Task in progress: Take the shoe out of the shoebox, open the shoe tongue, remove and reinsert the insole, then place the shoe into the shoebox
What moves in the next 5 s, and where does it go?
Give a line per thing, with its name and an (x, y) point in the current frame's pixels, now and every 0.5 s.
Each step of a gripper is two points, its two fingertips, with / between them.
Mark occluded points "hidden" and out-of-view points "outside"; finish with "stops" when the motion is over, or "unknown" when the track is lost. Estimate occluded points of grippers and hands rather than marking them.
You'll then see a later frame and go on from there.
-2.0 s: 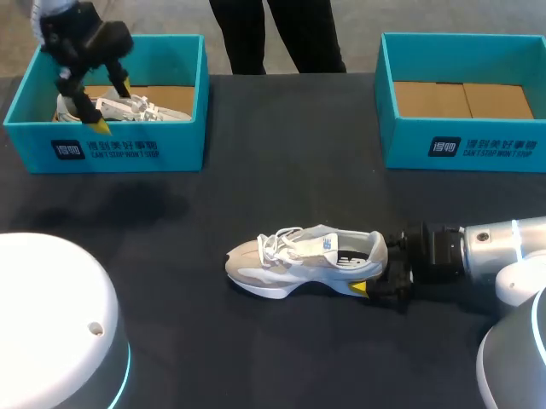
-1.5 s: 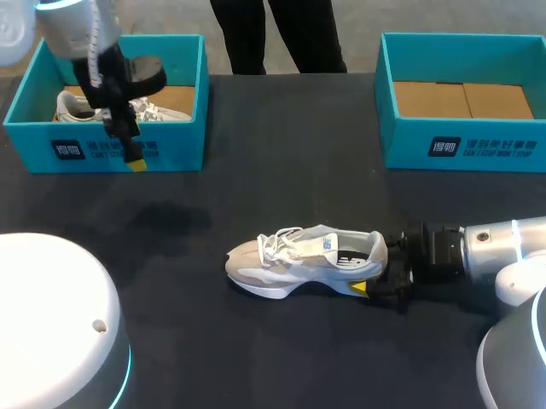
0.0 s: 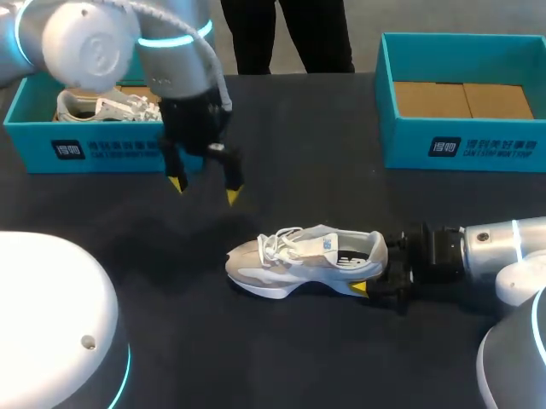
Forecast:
robot's left gripper: (186, 188)/(230, 197) (201, 191)/(247, 197) (241, 212)/(289, 215) (276, 220)/(325, 223) (302, 228)/(349, 235) (304, 234)/(349, 247) (294, 239)/(337, 254) (284, 244)/(318, 259) (280, 245)/(301, 253) (271, 237)/(289, 242) (260, 233)/(262, 233)

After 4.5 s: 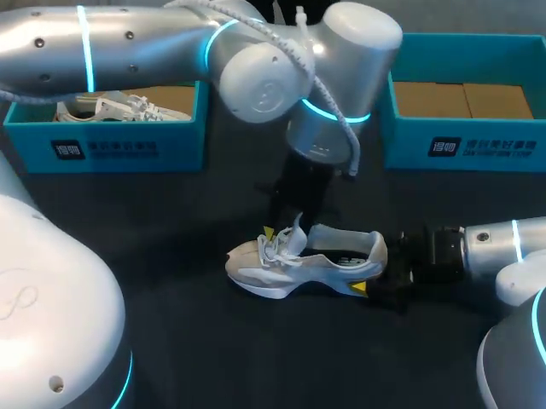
robot's left gripper: (271, 237)/(289, 242) (260, 233)/(262, 233) (243, 237)/(245, 238) (236, 251)/(239, 251) (231, 236)/(258, 227) (235, 219)/(263, 222) (254, 209)/(256, 211) (264, 198)/(264, 199) (274, 194)/(274, 195) (316, 219)/(316, 220) (335, 235)/(335, 236)

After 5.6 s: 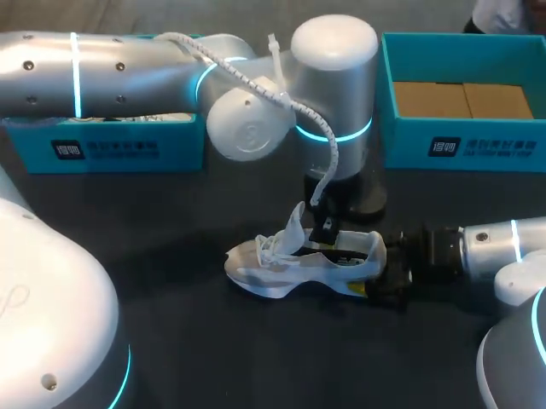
robot's left gripper: (329, 246)/(328, 246) (328, 260)/(328, 260) (320, 268)/(320, 269) (316, 279)/(316, 279) (319, 278)/(318, 278) (324, 265)/(321, 280) (327, 260)/(325, 273) (329, 249)/(326, 264) (329, 249)/(328, 260) (330, 248)/(330, 252) (327, 250)/(326, 252)

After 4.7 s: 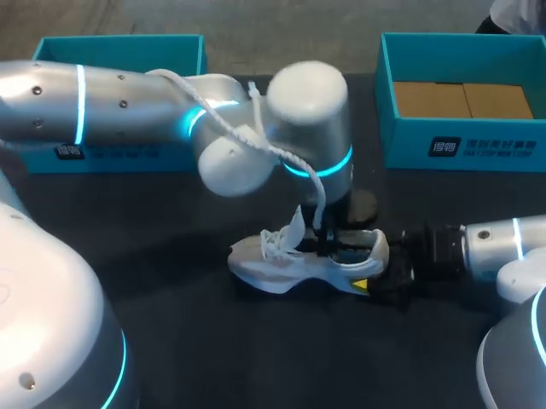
robot's left gripper: (331, 247)/(330, 250) (326, 252)/(326, 254) (320, 250)/(320, 251) (319, 248)/(319, 249) (323, 233)/(320, 255) (326, 229)/(322, 251) (328, 239)/(324, 263) (329, 244)/(325, 269) (341, 250)/(338, 274) (345, 248)/(343, 272) (350, 242)/(347, 265)

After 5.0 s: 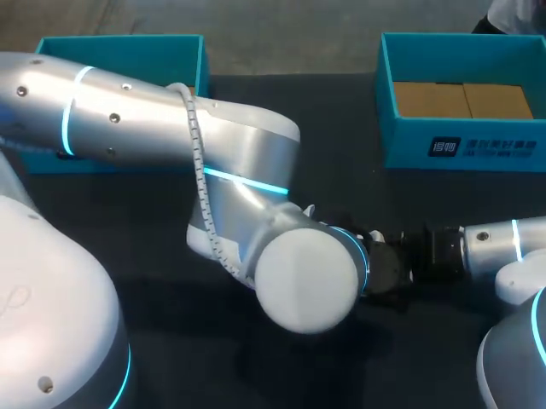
black and blue insole: hidden hidden hidden hidden (327, 247) (329, 247) (333, 246) (337, 246) stops
robot's left gripper: (350, 242)/(347, 265) (352, 238)/(350, 258) (352, 247)/(352, 249) (357, 244)/(357, 246) (362, 237)/(363, 239) (363, 235)/(364, 237) (373, 232)/(374, 237) (366, 217)/(376, 257) (350, 224)/(358, 258) (341, 234)/(349, 267) (348, 228)/(355, 257)

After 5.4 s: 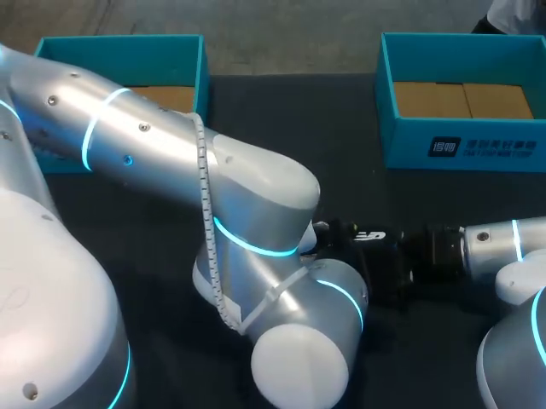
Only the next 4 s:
black and blue insole: (338, 245) (338, 245) (338, 246) (340, 247) (353, 245) (369, 234) (384, 218) (381, 199) (369, 179)
robot's left gripper: (352, 228)/(356, 247) (350, 232)/(355, 249) (350, 235)/(353, 246) (351, 239)/(351, 242) (365, 240)/(366, 243) (382, 227)/(383, 230) (394, 199)/(395, 202) (405, 168)/(407, 171) (409, 152)/(411, 154)

